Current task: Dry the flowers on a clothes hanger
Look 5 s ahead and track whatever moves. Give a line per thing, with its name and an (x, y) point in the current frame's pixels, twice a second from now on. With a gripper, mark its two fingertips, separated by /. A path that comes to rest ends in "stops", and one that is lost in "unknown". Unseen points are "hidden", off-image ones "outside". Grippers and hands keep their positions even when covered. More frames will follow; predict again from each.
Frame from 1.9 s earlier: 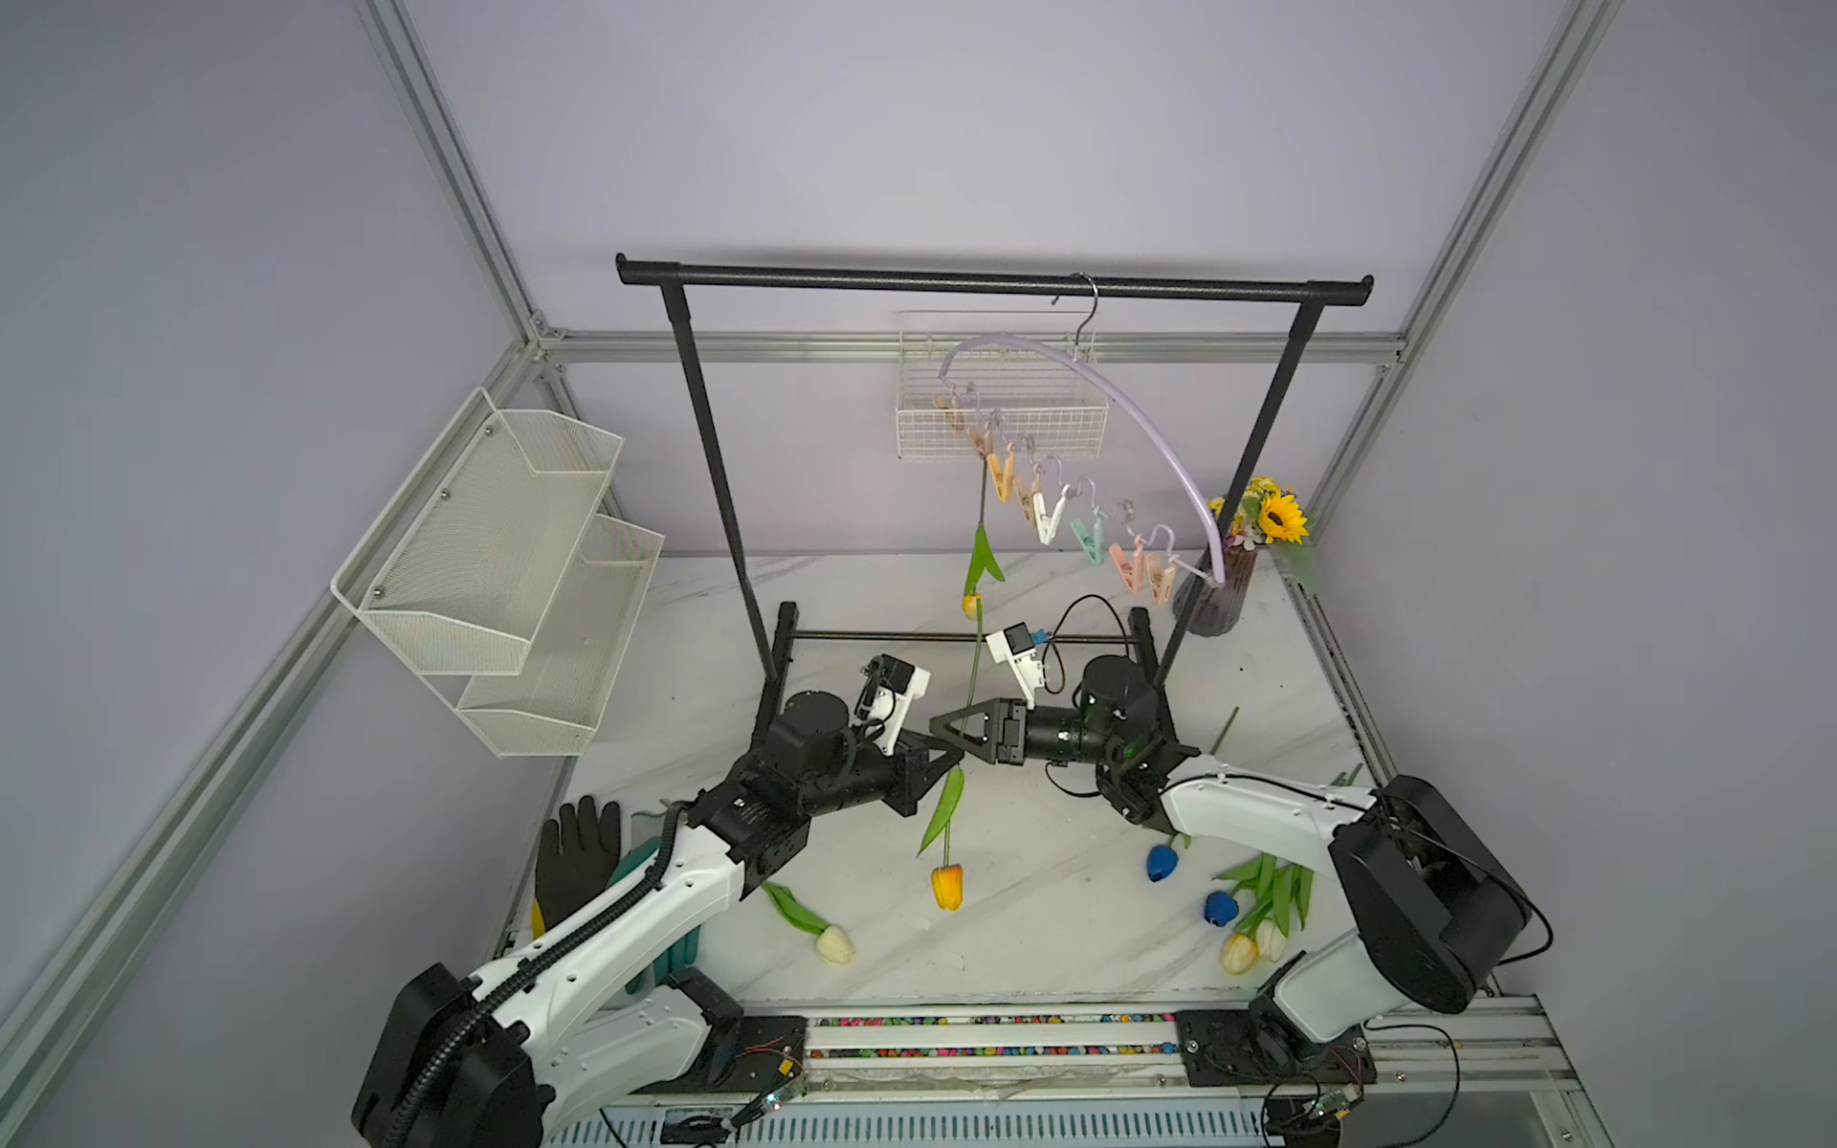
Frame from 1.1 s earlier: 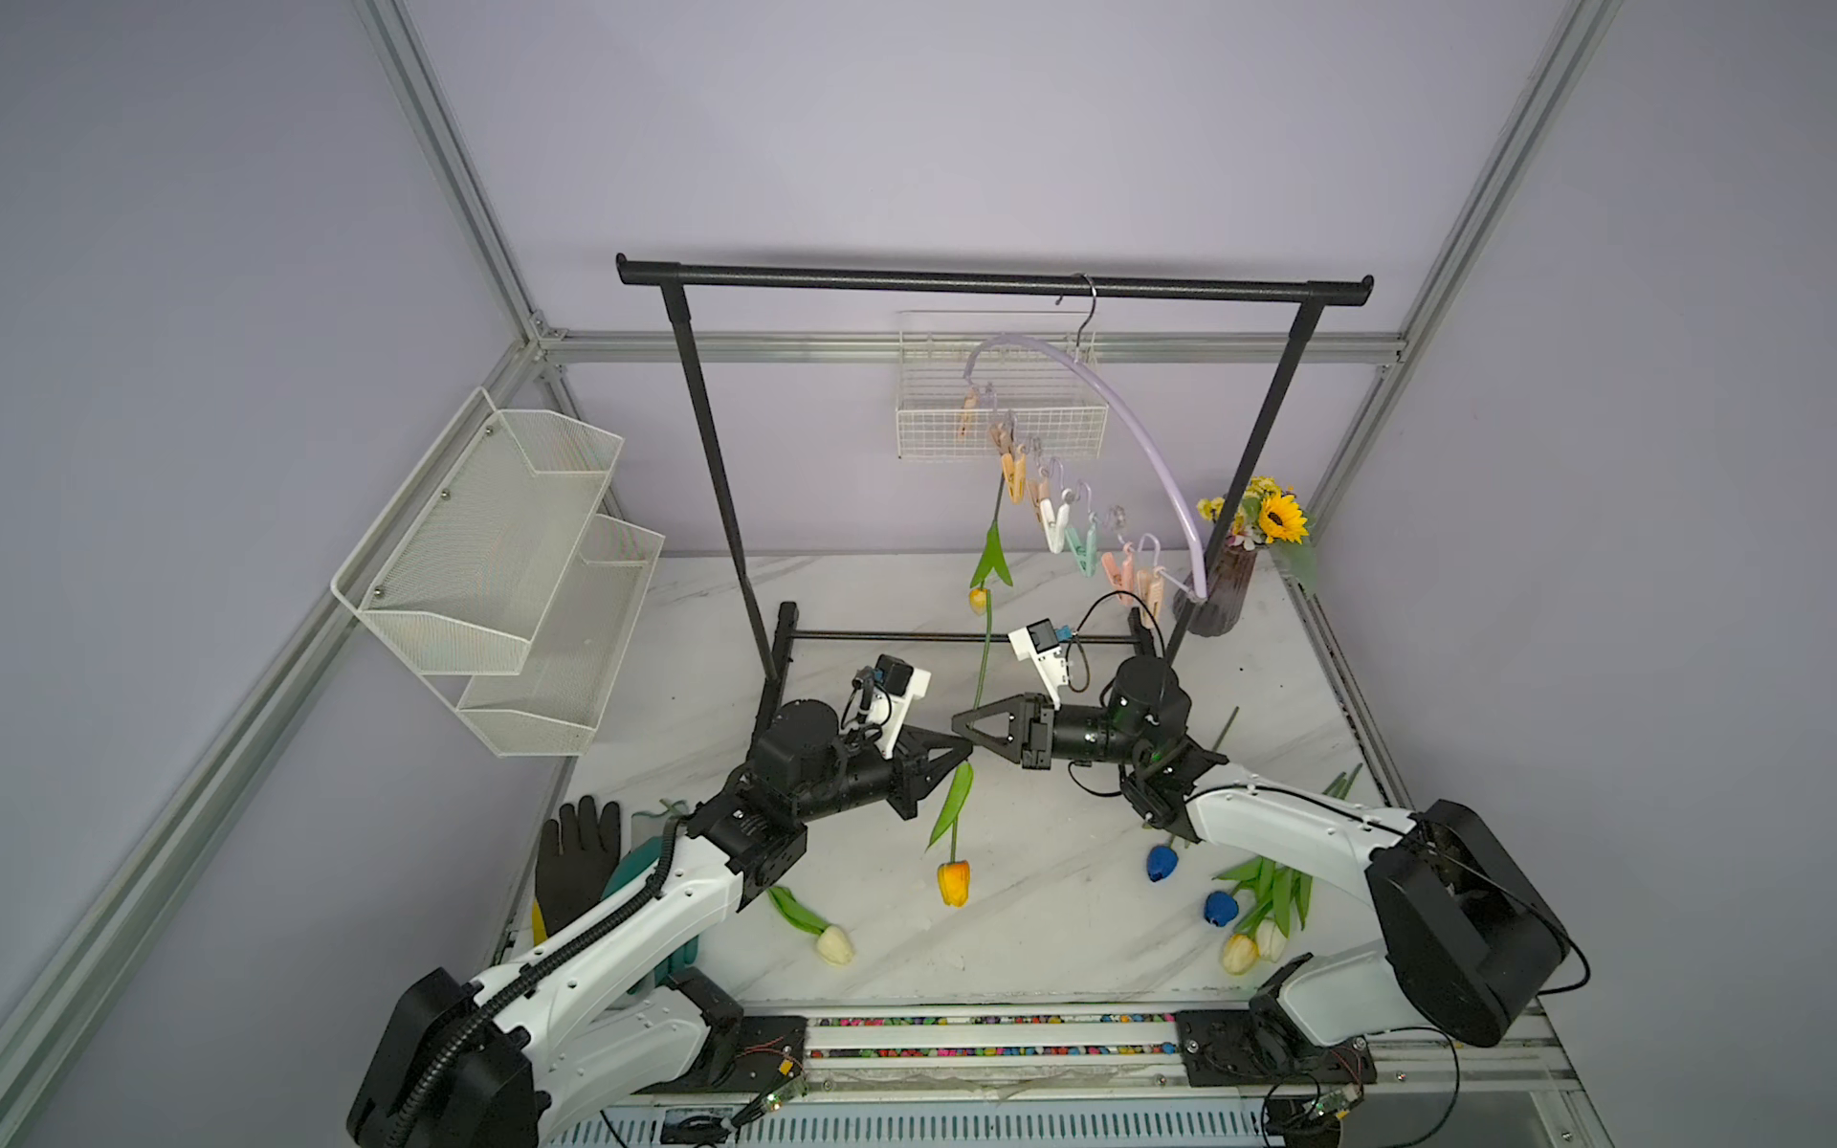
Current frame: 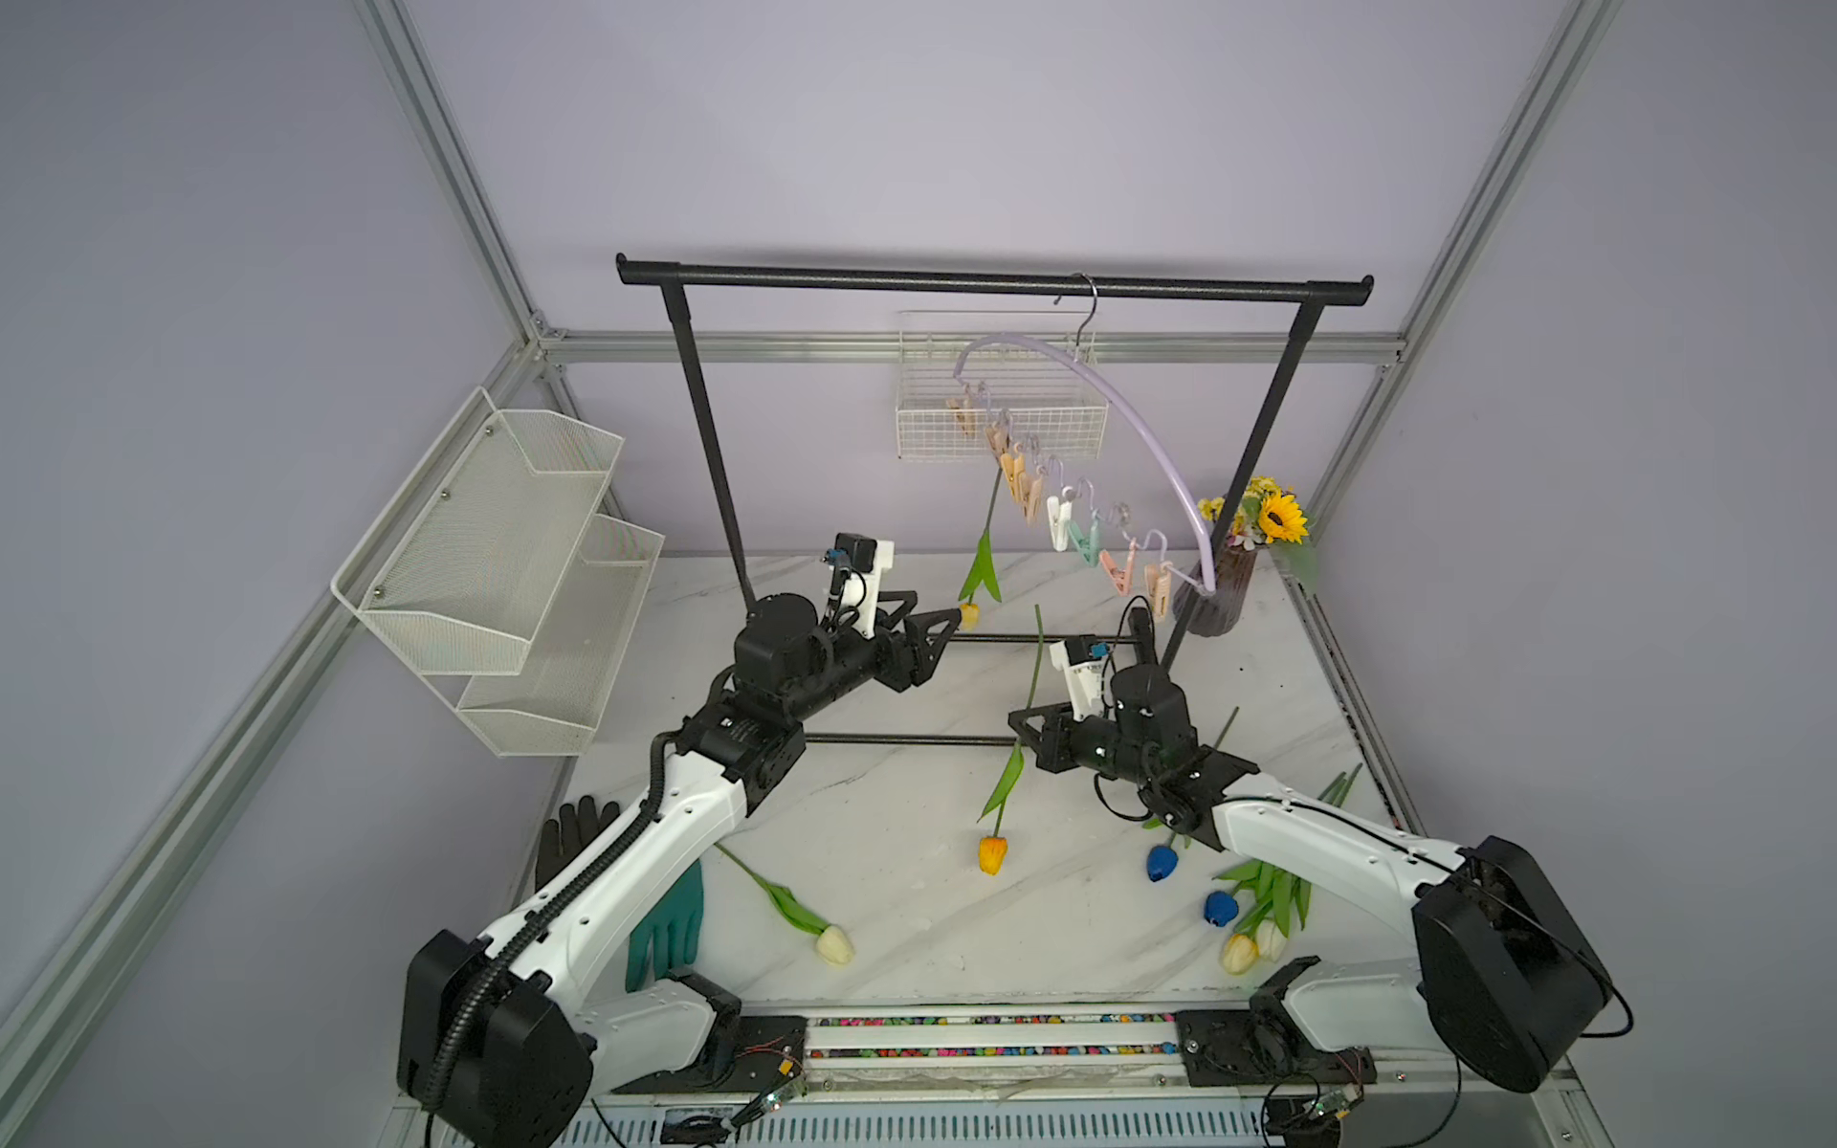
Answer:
orange tulip: (1010, 766) (1065, 738) (1110, 707) (1120, 668) (1098, 617) (1067, 562) (1036, 508) (1017, 499) (995, 508) stops
small yellow tulip: (984, 554) (986, 556) (988, 556) (992, 549) (1002, 544) (1013, 539) (1025, 534) (1020, 553) (997, 550) (979, 549) (978, 552)
robot's left gripper: (918, 597)/(960, 616) (943, 521)/(985, 543) (953, 525)/(992, 546) (952, 519)/(985, 538) (957, 479)/(986, 504) (974, 477)/(996, 501) (973, 478)/(995, 505) (969, 471)/(992, 500) (964, 465)/(987, 494) (972, 451)/(994, 471) (988, 448)/(1010, 468)
robot's right gripper: (1012, 718)/(1014, 718) (1089, 658)/(1092, 659) (1130, 676)/(1134, 677) (1144, 636)/(1148, 636) (1127, 520)/(1130, 520) (1076, 477)/(1080, 478) (1046, 454)/(1049, 455) (1015, 450)/(1018, 450) (989, 470)/(991, 469) stops

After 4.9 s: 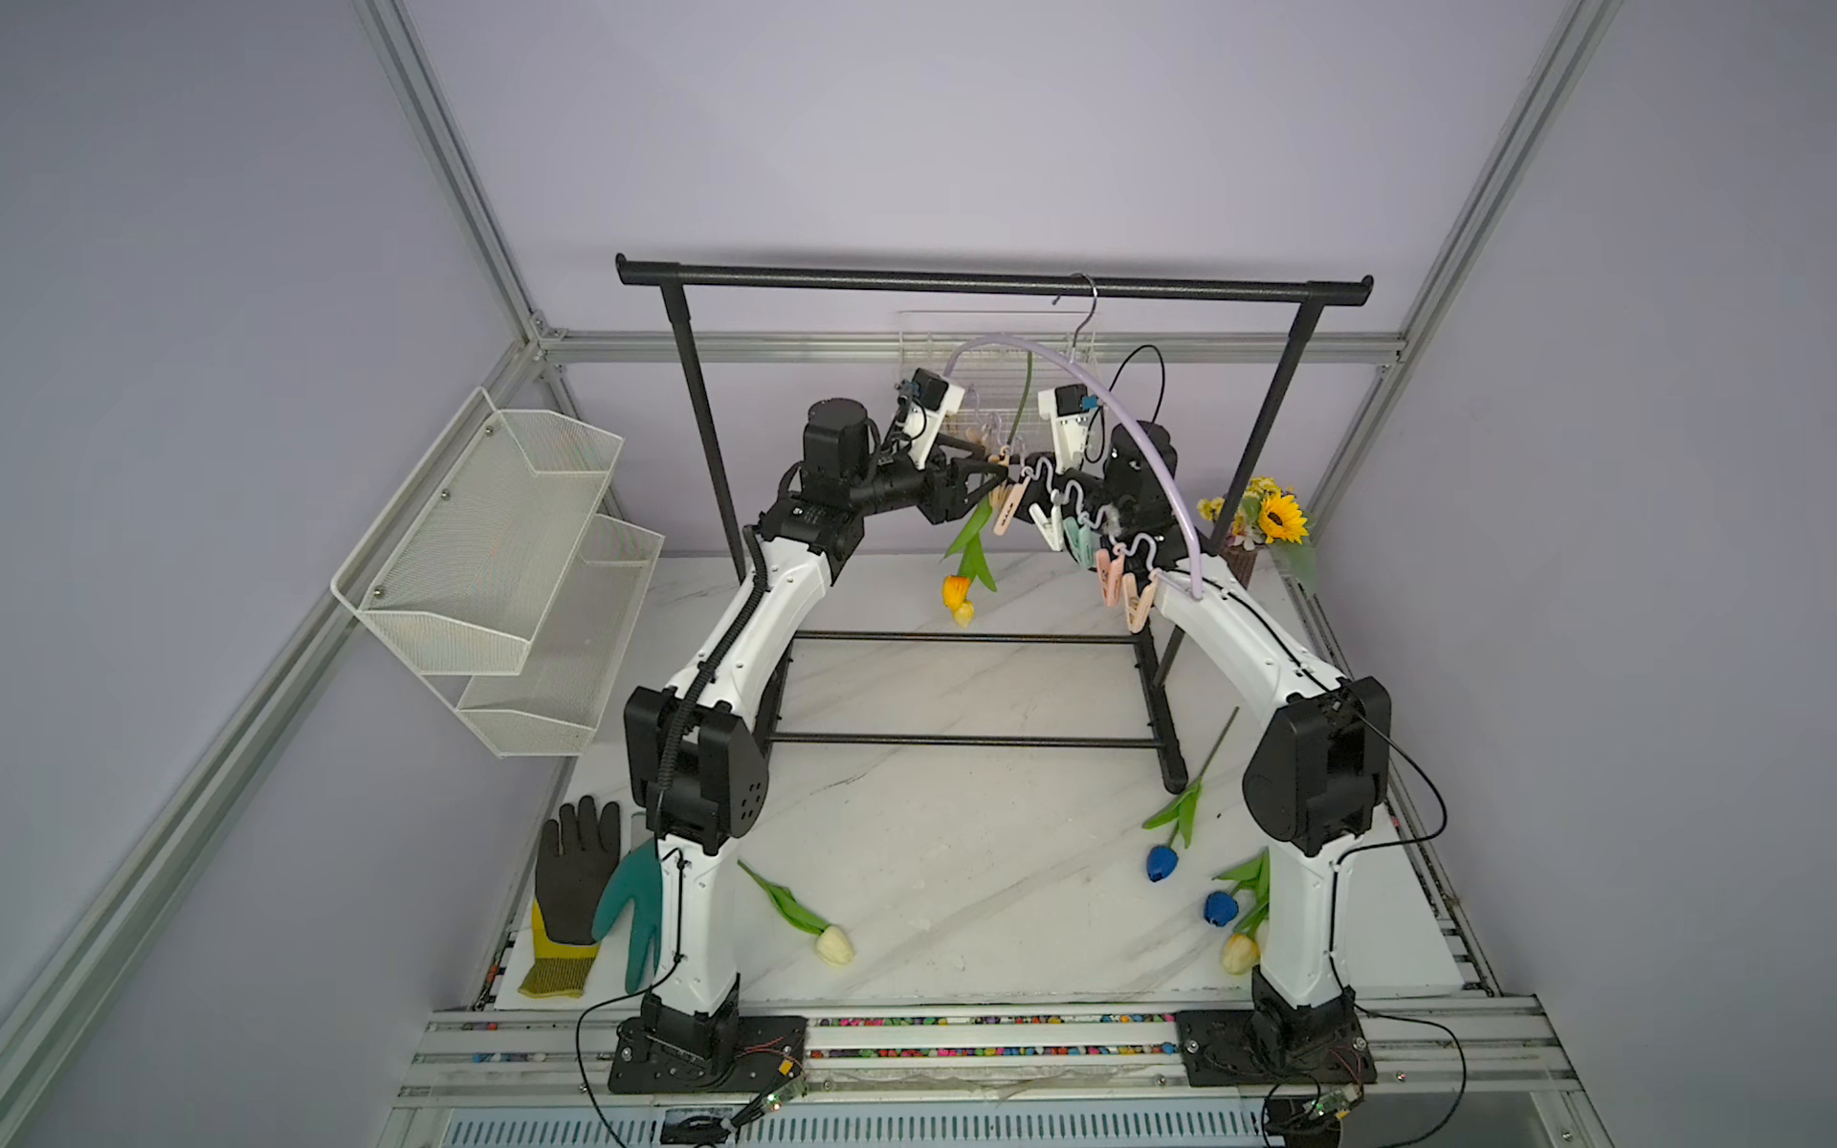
orange tulip: (987, 508) (982, 508) (982, 508) (979, 527) (984, 547) (978, 569) (970, 580) (967, 580) (967, 580) (971, 580) (987, 582)
robot's left gripper: (986, 450)/(1007, 470) (990, 449)/(1011, 469) (992, 452)/(1009, 468) (1001, 455)/(1009, 462) (1002, 453)/(1009, 459) (1003, 452)/(1009, 457) (1003, 452)/(1009, 457) (1005, 454)/(1010, 458) (1000, 450)/(1016, 464) (987, 451)/(1018, 474) (943, 461)/(986, 486)
robot's right gripper: (980, 464)/(983, 463) (976, 463)/(978, 463) (976, 464)/(978, 463) (975, 483)/(978, 483) (992, 505)/(994, 505) (986, 531)/(987, 531) (975, 538)/(975, 538) (971, 536)/(972, 537) (970, 536)/(971, 536) (971, 535)/(973, 536) (976, 556)/(987, 558)

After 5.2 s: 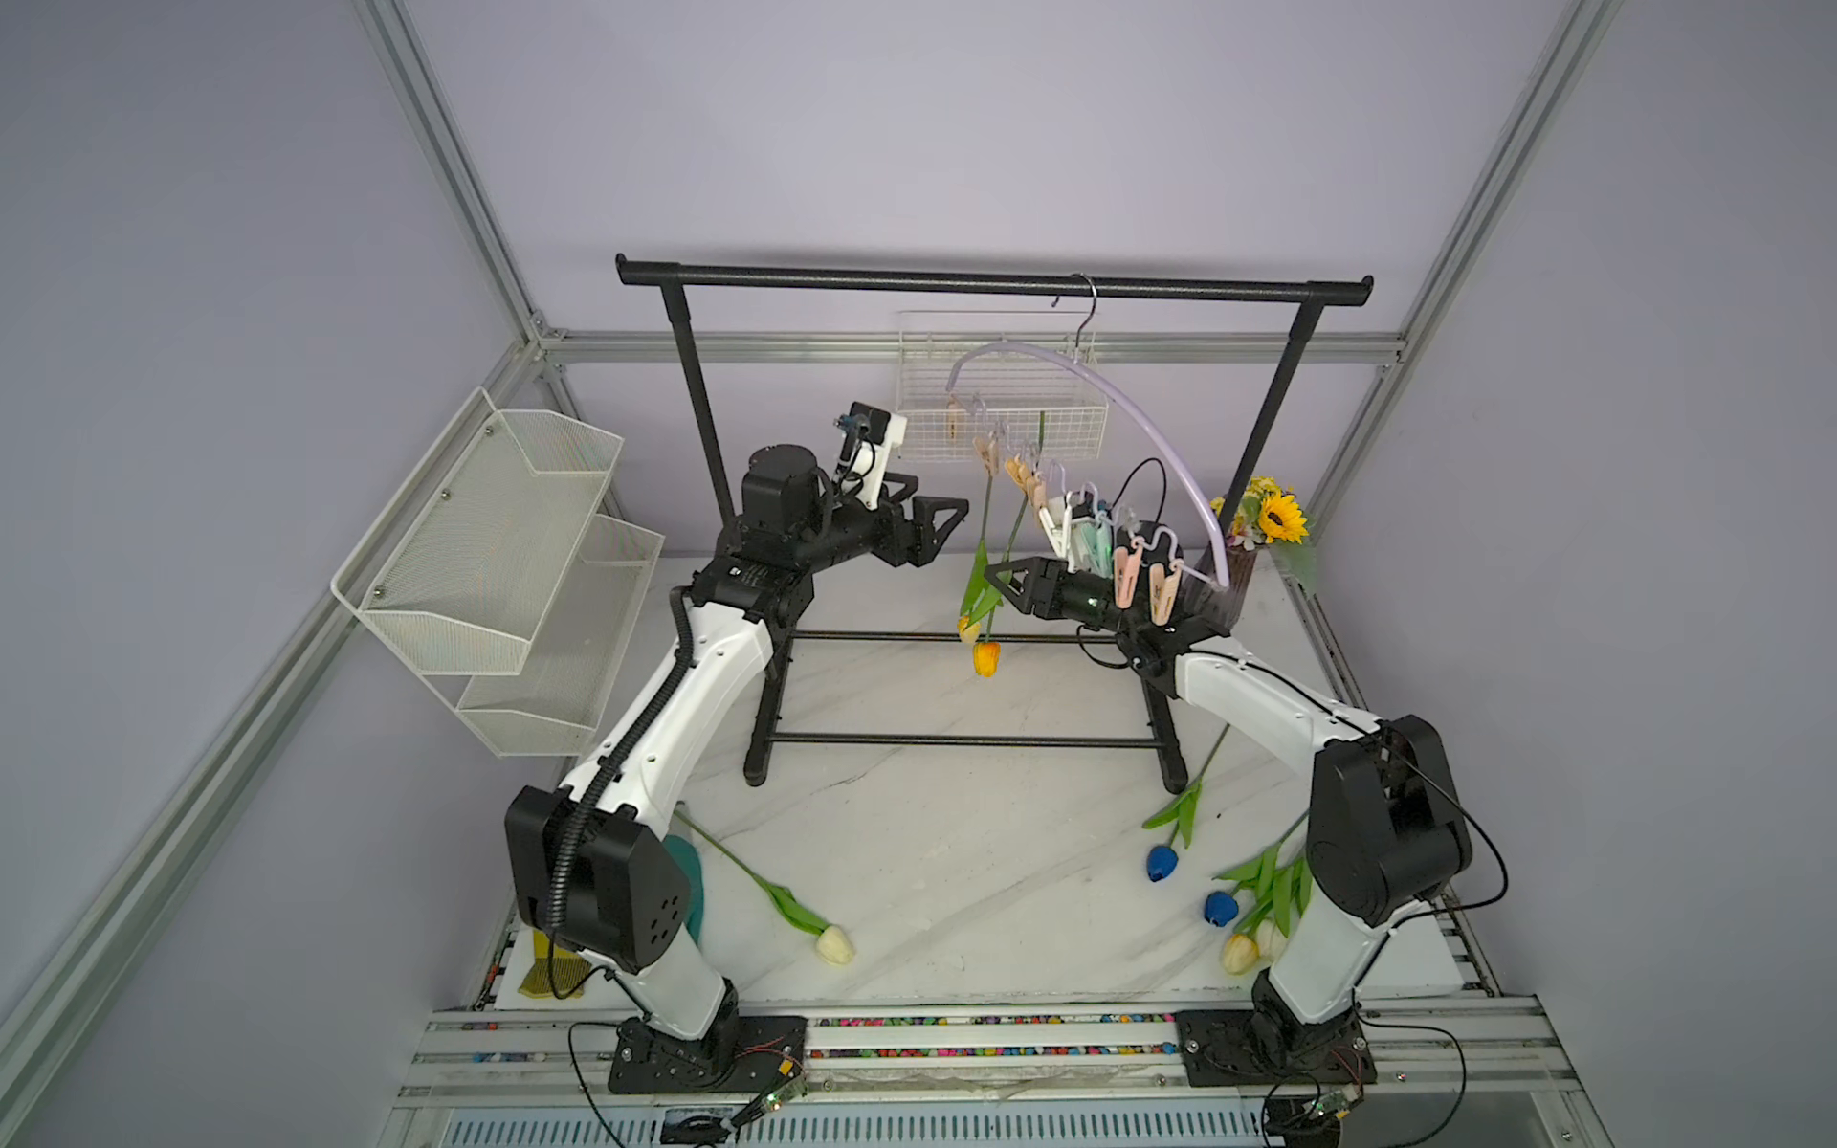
orange tulip: (993, 583) (1007, 558) (1011, 551) (1020, 543) (1024, 544) (1028, 548) (1035, 548) stops
white tulip: (786, 904) (786, 904) (786, 904) (786, 904) (786, 904) (783, 904) (784, 884) (790, 849) (847, 822) (894, 812) (940, 802)
small yellow tulip: (979, 568) (986, 549) (997, 554) (1013, 548) (1020, 547) (1026, 545) (1037, 542) stops
lilac clothes hanger with pegs: (1085, 459) (1086, 462) (1084, 468) (1082, 473) (1079, 474) (1072, 474) (1063, 474) (1056, 474) stops
robot's left gripper: (919, 482)/(967, 505) (879, 583)/(929, 589) (833, 725)/(895, 706) (764, 818)/(830, 779) (723, 882)/(784, 840) (725, 890)/(747, 872) (728, 874)/(734, 869) (735, 802)/(737, 800) (850, 765)/(852, 765) (931, 742)/(933, 743) (970, 740)/(972, 741)
robot's right gripper: (984, 572)/(1000, 574) (1010, 617)/(1035, 615) (1026, 676)/(1058, 679) (1027, 708)/(1061, 714) (1012, 716)/(1046, 720) (1009, 718)/(1041, 724) (1009, 718)/(1042, 724) (1002, 711)/(1030, 717) (993, 703)/(1011, 711) (982, 703)/(992, 707) (973, 706)/(977, 705)

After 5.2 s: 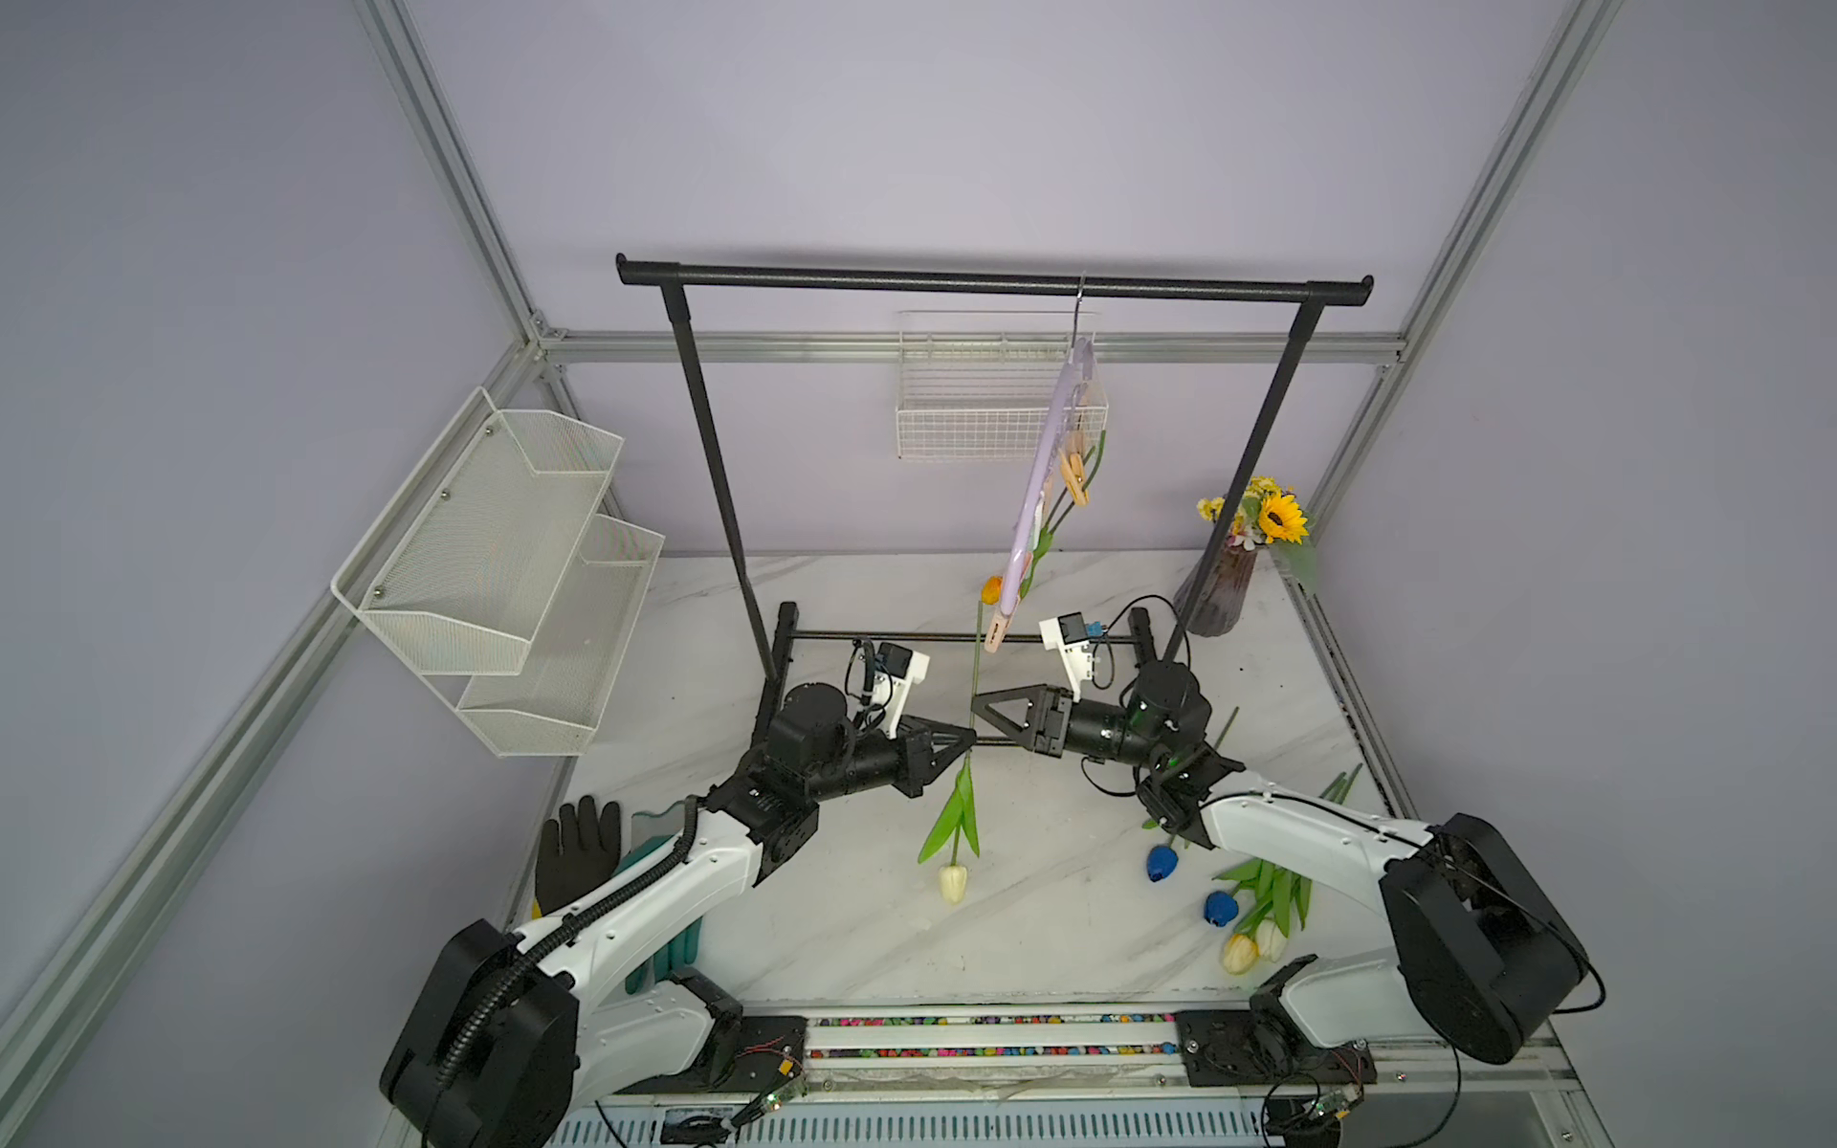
orange tulip: (1039, 540) (1036, 541) (1032, 542) (1034, 544) (1029, 545) (1035, 545) (1029, 545) (1023, 550) (1017, 552) stops
white tulip: (959, 798) (962, 797) (965, 796) (975, 793) (1029, 774) (1083, 675) (1068, 562) (1041, 540) (1033, 540) stops
small yellow tulip: (1045, 540) (1040, 542) (1036, 544) (1033, 545) (1031, 545) (1033, 545) (1029, 545) (1021, 548) (1012, 552) (1002, 557) (993, 563)
robot's left gripper: (973, 737)/(974, 737) (976, 734)/(977, 735) (976, 733)/(977, 734) (963, 716)/(993, 733) (944, 645)/(989, 674) (913, 568)/(967, 598) (938, 507)/(985, 535) (947, 493)/(990, 522) (953, 474)/(987, 507) (974, 473)/(1000, 499) (1000, 470)/(1029, 497)
robot's right gripper: (973, 706)/(975, 705) (970, 711)/(972, 709) (970, 712)/(971, 712) (976, 721)/(977, 720) (1027, 708)/(1030, 708) (1102, 622)/(1106, 622) (1083, 498)/(1086, 498) (1045, 480)/(1048, 480) (1031, 481)/(1034, 481) stops

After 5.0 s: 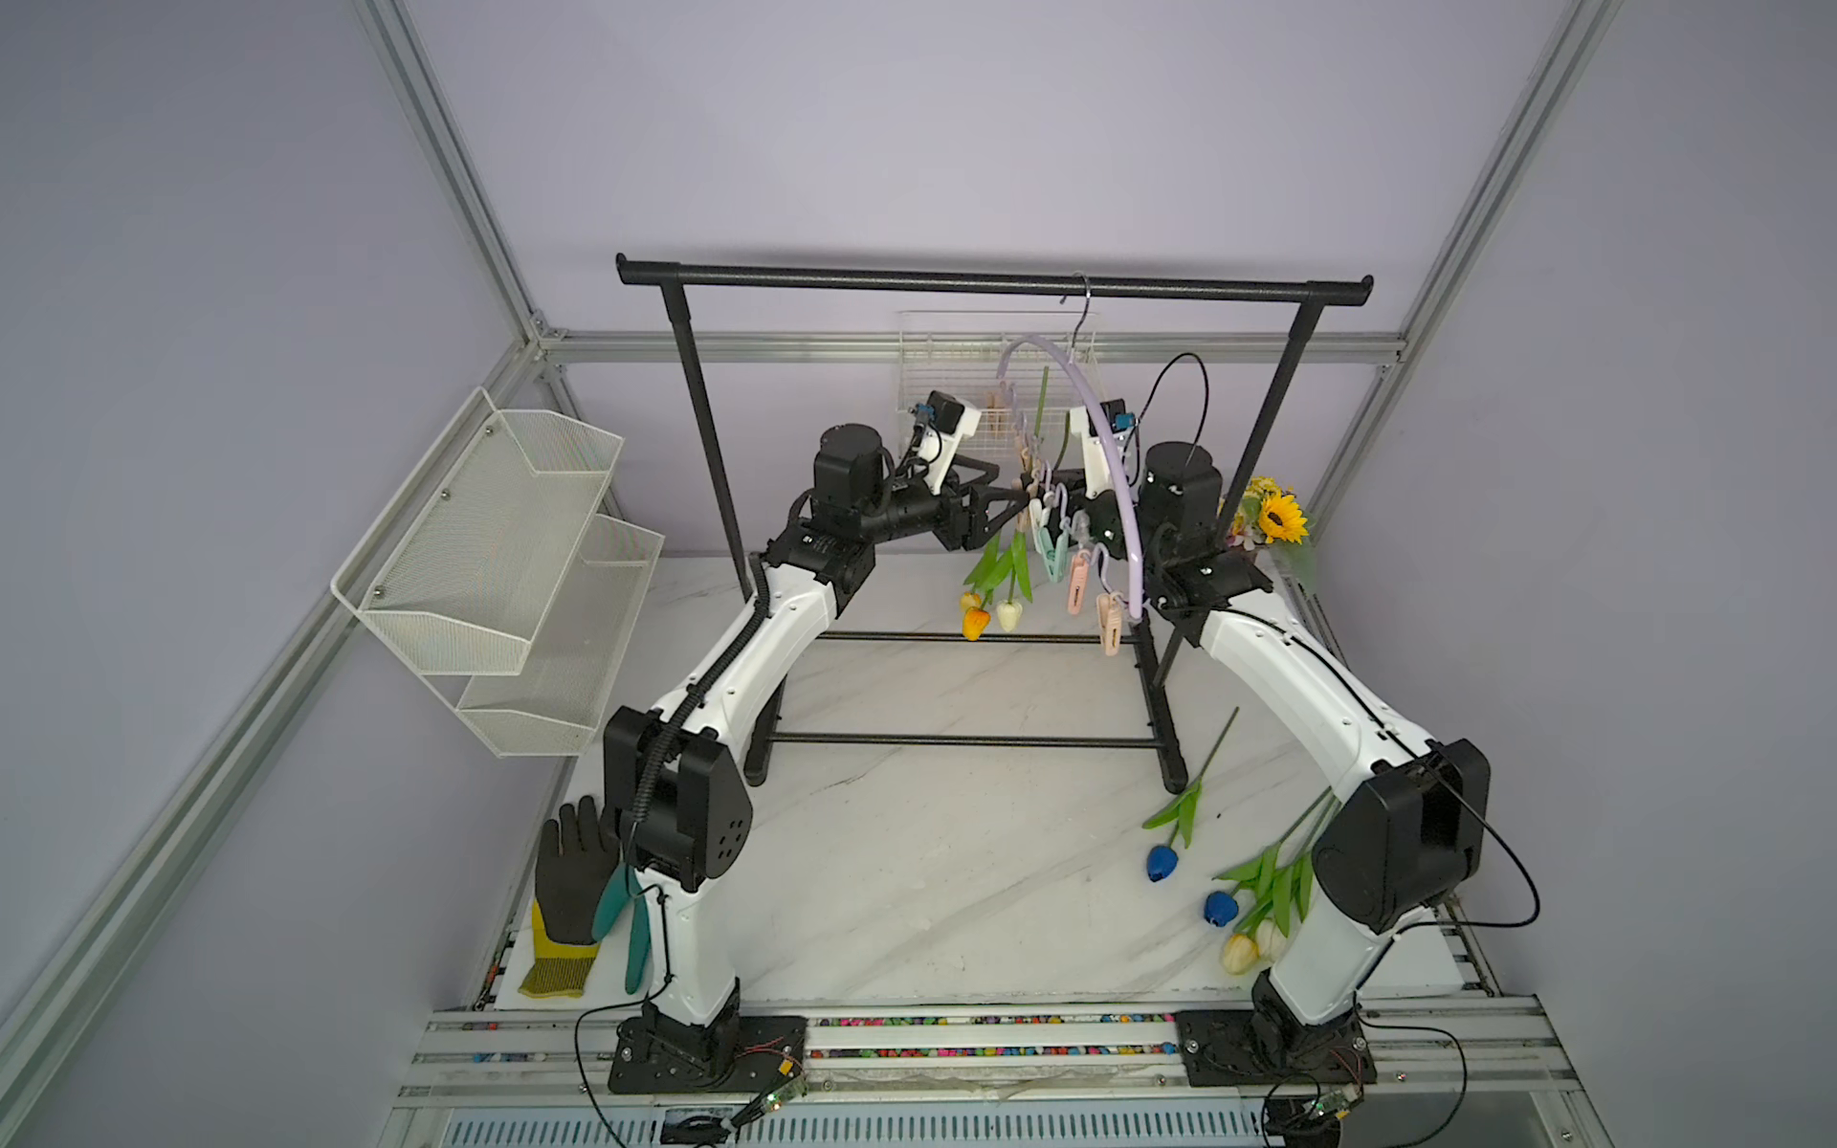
white tulip: (1025, 540) (1025, 540) (1025, 540) (1028, 544) (1044, 564) (1045, 588) (1023, 615) (1009, 627) stops
robot's left gripper: (1000, 470)/(1028, 497) (1014, 472)/(1040, 493) stops
robot's right gripper: (1022, 478)/(1025, 478) (1025, 478)/(1028, 477) (1025, 477)/(1028, 476) (1027, 480)/(1029, 479) (1051, 489)/(1054, 488) (1064, 534)/(1066, 535) (1046, 572)/(1048, 573) (1034, 563)/(1036, 563) (1026, 550)/(1027, 551) stops

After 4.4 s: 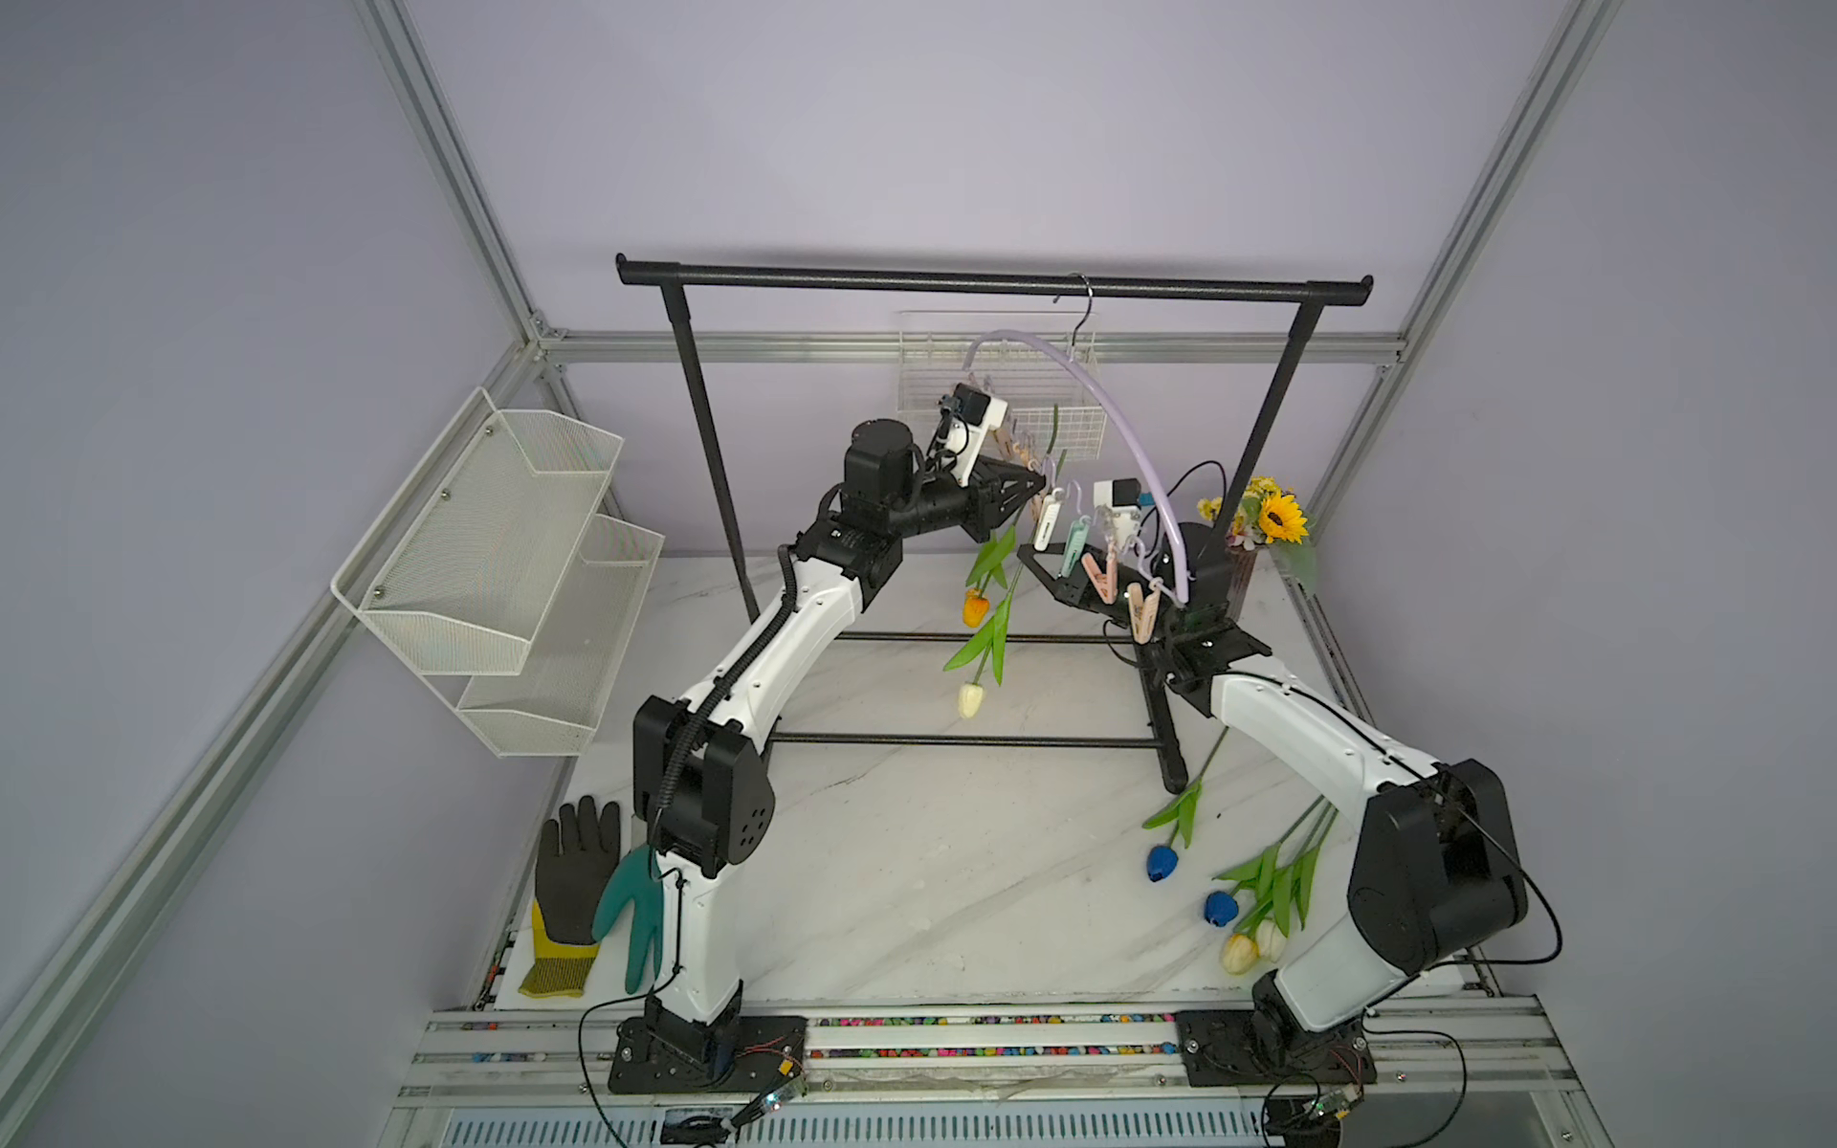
orange tulip: (999, 545) (1003, 545) (1007, 545) (1012, 545) (1016, 547) (1021, 548) (1026, 548) (1027, 548) (1029, 547) (1038, 541) (1046, 535)
white tulip: (999, 620) (999, 624) (1006, 612) (1022, 583) (1025, 578) (1026, 576) (1027, 567) (1026, 573) (1032, 575) (1041, 562) (1044, 554)
small yellow tulip: (993, 545) (995, 547) (998, 548) (1001, 548) (1008, 548) (1016, 547) (1023, 545) (1027, 545) (1033, 545) stops
robot's left gripper: (1038, 474)/(1043, 478) (1029, 470)/(1052, 487) (1021, 467)/(1053, 490) (1014, 470)/(1047, 491) (991, 502)/(1027, 521) (995, 636)/(1033, 659) (1052, 743)/(1088, 775) (1149, 761)/(1186, 794) (1145, 767)/(1178, 795) (1122, 783)/(1155, 810) (1119, 778)/(1151, 803)
robot's right gripper: (1018, 552)/(1020, 553) (1018, 554)/(1019, 554) (1022, 554)/(1024, 554) (1032, 577)/(1047, 578) (1056, 628)/(1073, 629) (1088, 693)/(1113, 699) (1120, 704)/(1155, 719) (1185, 693)/(1219, 718) (1213, 736)/(1240, 763) (1210, 772)/(1232, 793) (1206, 762)/(1221, 775)

